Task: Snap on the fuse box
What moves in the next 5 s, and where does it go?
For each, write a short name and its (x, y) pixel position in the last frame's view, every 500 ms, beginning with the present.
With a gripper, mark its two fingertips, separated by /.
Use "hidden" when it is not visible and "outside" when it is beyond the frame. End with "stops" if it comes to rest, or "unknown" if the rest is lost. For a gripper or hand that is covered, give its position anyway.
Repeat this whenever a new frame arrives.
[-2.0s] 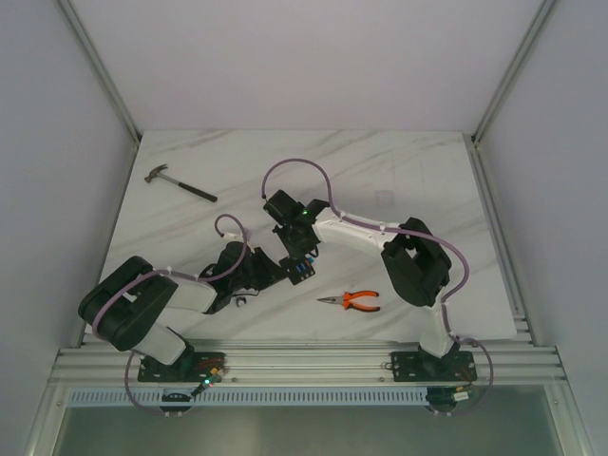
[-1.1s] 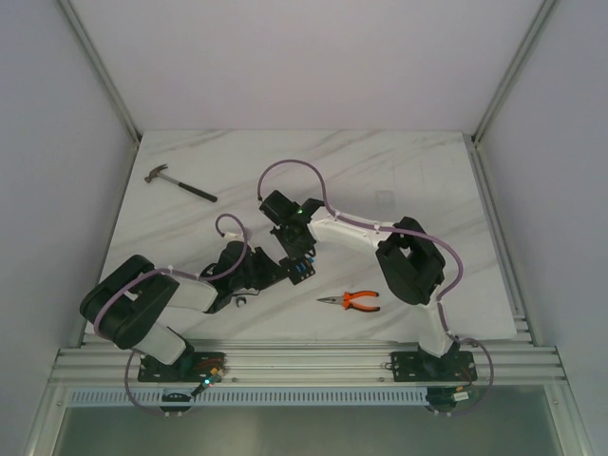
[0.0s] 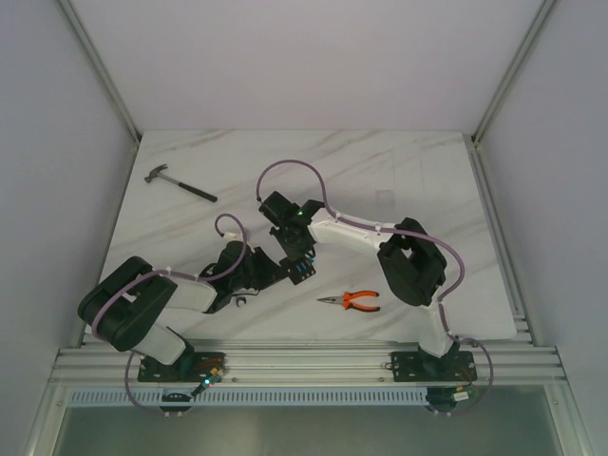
small blue fuse: (311, 259) (311, 259) (311, 259) (311, 259) (311, 259) (311, 259) (311, 262) hidden hidden (337, 244) hidden
robot's left gripper: (285, 275)/(288, 273) (285, 275)/(288, 273) (285, 275)/(288, 273) (285, 275)/(287, 273) (276, 273)/(281, 270) (261, 269)/(276, 261) (258, 266)/(280, 256) stops
robot's right gripper: (295, 258)/(299, 255) (297, 256)/(298, 255) (298, 257)/(298, 257) (297, 257)/(297, 257) (290, 260)/(291, 259) (306, 250)/(316, 245) (310, 264)/(323, 257) (323, 254)/(337, 247) (343, 245)/(360, 239) (331, 242)/(350, 237) (334, 247)/(348, 243)

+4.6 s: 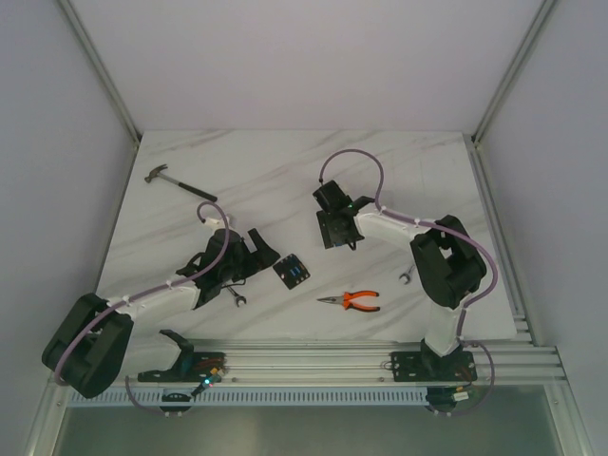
robot's right gripper: (332, 244)/(350, 240) (335, 247)/(347, 244) (335, 249)/(345, 245) (333, 246)/(342, 243) (333, 246)/(343, 243) (333, 245)/(342, 244) (334, 244)/(340, 244) (351, 244)/(363, 243) (349, 246)/(362, 241) (348, 243)/(358, 238) (348, 243)/(356, 239)

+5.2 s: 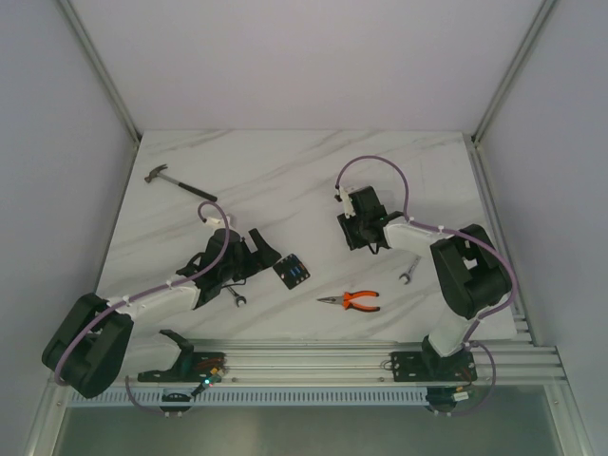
small blue fuse: hidden hidden hidden hidden hidden hidden hidden (300, 239) (293, 231) (284, 224) (283, 223)
robot's left gripper: (256, 266)/(278, 255) (256, 266)/(279, 255) (267, 253)/(287, 243) (289, 236)/(299, 231) (297, 231)/(303, 227) (298, 233)/(302, 230) (301, 230)/(302, 230) (301, 232)/(301, 232) (292, 224)/(292, 224) (282, 218)/(282, 218) (280, 214)/(280, 214)
robot's right gripper: (349, 243)/(356, 239) (349, 242)/(354, 240) (336, 244)/(341, 241) (313, 239)/(317, 235) (304, 238)/(308, 234) (302, 235)/(306, 231) (301, 235)/(305, 231) (299, 236)/(307, 229) (299, 227)/(307, 223) (292, 221)/(295, 219) (288, 221)/(290, 219)

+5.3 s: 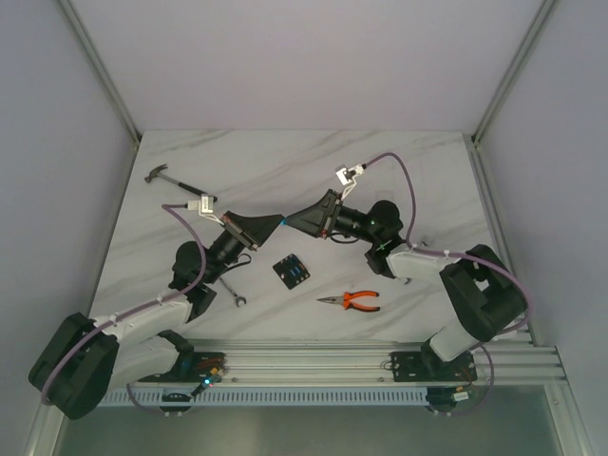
small blue fuse: (283, 222) (283, 224) (278, 226) (273, 236) (285, 255) hidden hidden hidden hidden hidden hidden
robot's left gripper: (282, 215)/(282, 215) (282, 214)/(282, 214) (268, 224)/(269, 223) (258, 255)/(262, 251) (271, 277)/(274, 274) (283, 276)/(285, 274) (281, 273)/(286, 268) (263, 271)/(273, 262) (256, 273)/(269, 262) stops
robot's right gripper: (285, 220)/(286, 218) (284, 219)/(285, 218) (280, 223)/(281, 223) (274, 234)/(275, 234) (286, 252)/(288, 252) (290, 254)/(291, 254) (290, 257)/(291, 256) stops

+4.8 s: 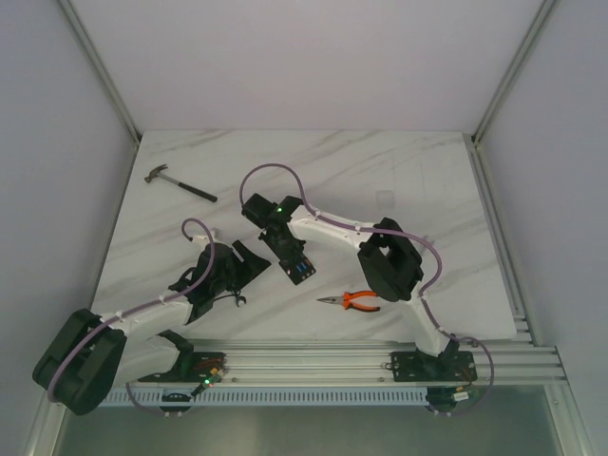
robot's left gripper: (255, 273)/(268, 262) (255, 275)/(269, 263) (259, 276)/(273, 265) (267, 276)/(280, 267) (266, 277)/(279, 267) (268, 277)/(280, 268) (276, 275)/(285, 268) (281, 273)/(288, 267) (284, 272)/(289, 268) stops

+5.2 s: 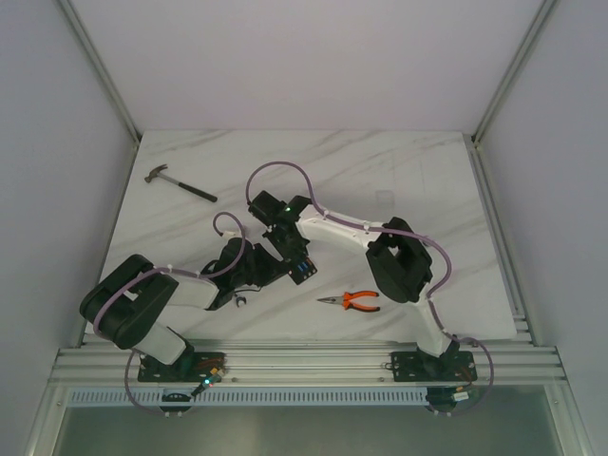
clear plastic cover: (385, 199) (385, 199) (385, 199) (385, 199) (385, 199) (385, 199) (385, 199) (385, 199) (386, 200) (384, 201) (361, 213)
robot's left gripper: (287, 270)/(290, 268) (287, 270)/(289, 268) (287, 270)/(289, 268) (287, 270)/(289, 268) (287, 270)/(289, 268) (287, 270)/(289, 268) (288, 268)/(291, 266) (289, 263)/(297, 257) (257, 251)/(277, 239) (252, 256)/(273, 244) (253, 258)/(275, 246)
robot's right gripper: (295, 261)/(295, 261) (295, 261)/(295, 261) (293, 259)/(293, 259) (290, 256)/(292, 255) (292, 259)/(293, 259) (294, 261)/(294, 261) (294, 256)/(296, 254) (333, 213)/(357, 206) (372, 198)/(400, 197) (377, 200)/(393, 199) (348, 213)/(364, 209)

